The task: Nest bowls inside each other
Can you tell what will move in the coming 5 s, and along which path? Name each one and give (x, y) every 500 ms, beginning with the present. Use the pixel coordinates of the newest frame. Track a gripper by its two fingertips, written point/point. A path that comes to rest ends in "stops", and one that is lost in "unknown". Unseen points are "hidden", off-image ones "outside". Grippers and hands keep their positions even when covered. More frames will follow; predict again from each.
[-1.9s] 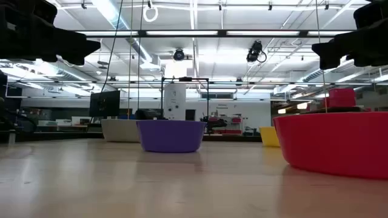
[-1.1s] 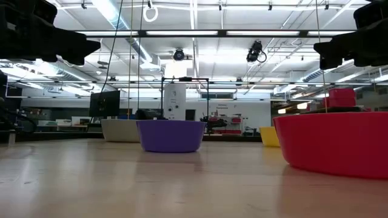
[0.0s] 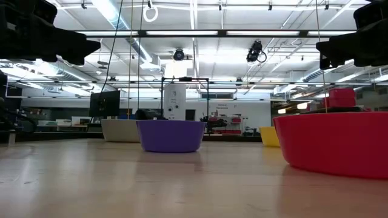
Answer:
robot's left gripper: (99, 45)/(85, 38) (99, 45)/(85, 38) (99, 45)/(85, 38) (99, 46)/(85, 38) (99, 45)/(85, 37) (102, 52)/(93, 44) (109, 68)/(103, 63) (115, 68)/(110, 65) stops
robot's right gripper: (328, 45)/(316, 49) (328, 45)/(316, 49) (317, 48)/(307, 53) (317, 48)/(305, 54) (316, 41)/(304, 49) (302, 64)/(297, 71) (281, 74)/(277, 81) (255, 87)/(253, 92) (232, 74)/(227, 82) (221, 65)/(216, 75) (217, 69)/(214, 75)

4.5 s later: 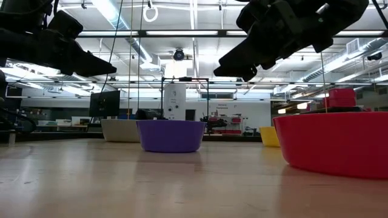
purple bowl: (171, 136) (171, 136) (171, 136) (171, 136) (171, 136) (171, 136) (171, 136) (171, 136) (171, 136) (175, 133) (179, 130)
robot's right gripper: (221, 65)/(216, 75) (217, 69)/(214, 75) (215, 84)/(218, 81) (211, 76)/(210, 81) (199, 85)/(198, 93) (178, 98)/(179, 106) (184, 110)/(186, 116) (186, 122)/(189, 127) (187, 124)/(189, 128) (188, 126)/(190, 130) (186, 136)/(189, 139)

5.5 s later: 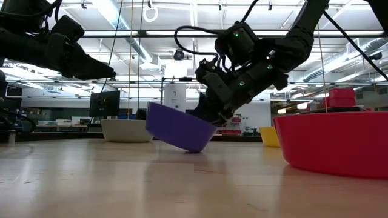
purple bowl: (180, 127) (155, 97) (152, 86) (145, 84) (138, 81) (132, 81) (131, 86) (130, 92) (130, 98) (131, 106) (132, 113)
robot's left gripper: (114, 73)/(112, 70) (112, 78)/(112, 78) (105, 54)/(109, 55) (100, 43)/(101, 40) stops
robot's right gripper: (183, 133)/(183, 133) (159, 93)/(159, 93) (160, 88)/(160, 88) (146, 77)/(146, 77) (140, 82)/(140, 82) (139, 82)/(139, 82) (137, 99)/(137, 99) (139, 101)/(139, 101) (140, 103)/(140, 103) (140, 114)/(140, 114) (140, 116)/(140, 116)

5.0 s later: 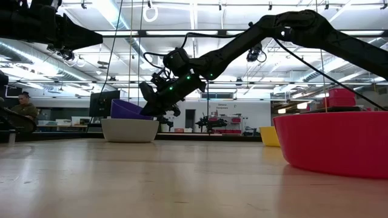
yellow bowl: (281, 137) (281, 137) (281, 137) (281, 137) (281, 137) (281, 137) (281, 137) (281, 137) (281, 137) (271, 130) (260, 123)
robot's right gripper: (140, 116)/(140, 116) (133, 112)/(139, 116) (132, 112)/(138, 115) (122, 106)/(128, 109) (134, 92)/(143, 94) (206, 91)/(214, 95) (251, 103)/(259, 106) (267, 116)/(275, 119) (269, 125)/(278, 126) (267, 135)/(275, 135) (266, 133)/(266, 133)

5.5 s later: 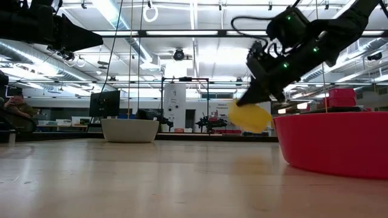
yellow bowl: (250, 116) (200, 96) (160, 90) (140, 97) (138, 105) hidden hidden hidden hidden hidden hidden
robot's right gripper: (237, 105)/(237, 105) (195, 85)/(195, 85) (151, 77)/(151, 77) (129, 80)/(129, 80) (132, 93)/(132, 93) (132, 97)/(133, 97) (129, 96)/(135, 101) (120, 94)/(125, 98) (152, 74)/(158, 79) (196, 65)/(199, 75) (256, 66)/(258, 78)

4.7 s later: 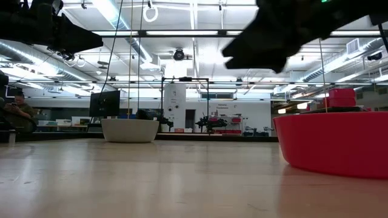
red bowl: (364, 145) (364, 145) (364, 145) (364, 145) (364, 145) (360, 135) (313, 113) (238, 88) (171, 71) (127, 76) (127, 93)
robot's right gripper: (225, 59)/(228, 69) (279, 82)/(281, 90) (313, 94)/(315, 103) (324, 113)/(327, 122) (323, 115)/(324, 128) (312, 149)/(313, 154) (285, 136)/(285, 136) (204, 85)/(204, 85) (171, 79)/(171, 79) (134, 84)/(134, 84) (135, 100)/(135, 100)

